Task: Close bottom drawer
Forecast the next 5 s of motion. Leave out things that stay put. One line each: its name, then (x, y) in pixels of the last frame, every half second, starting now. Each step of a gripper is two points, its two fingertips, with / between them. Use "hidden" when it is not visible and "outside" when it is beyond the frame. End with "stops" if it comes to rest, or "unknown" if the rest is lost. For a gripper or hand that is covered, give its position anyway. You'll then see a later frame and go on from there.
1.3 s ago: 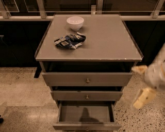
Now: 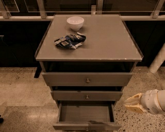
robot gripper with yellow fingers: (125, 102)/(125, 105) (125, 105)/(125, 108) (124, 108)/(125, 111) (122, 113)/(123, 115) (120, 117)/(120, 119) (117, 122)/(117, 125) (113, 128)/(113, 130) (110, 130)/(110, 131) (109, 131)/(109, 131) (108, 129)/(108, 131) (108, 126)/(108, 128)

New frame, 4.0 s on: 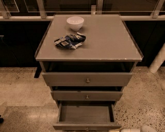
gray wooden drawer with knob: (87, 116) (87, 116) (87, 116) (87, 116) (87, 116) (87, 116) (87, 116) (87, 116) (87, 115) (87, 114) (87, 113)
robot gripper with yellow fingers: (109, 131)/(109, 131) (108, 129)/(108, 131) (108, 126)/(108, 128) (108, 123)/(108, 125) (108, 119)/(108, 121) (108, 122)/(108, 123) (108, 124)/(109, 126) (108, 126)/(109, 127) (108, 125)/(108, 126) (107, 124)/(107, 125) (105, 122)/(106, 124)

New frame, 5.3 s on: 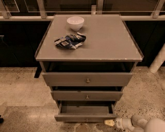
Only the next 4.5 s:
gray wooden drawer with knob: (87, 112) (87, 109) (87, 108) (86, 107) (86, 106) stops
robot gripper with yellow fingers: (104, 121)/(105, 123) (102, 118)/(102, 119) (101, 116)/(101, 117) (99, 113)/(99, 114) (98, 111)/(98, 112) (97, 109)/(97, 110) (99, 113)/(100, 115) (105, 121)/(105, 123) (107, 124)/(107, 126) (106, 124)/(107, 126)

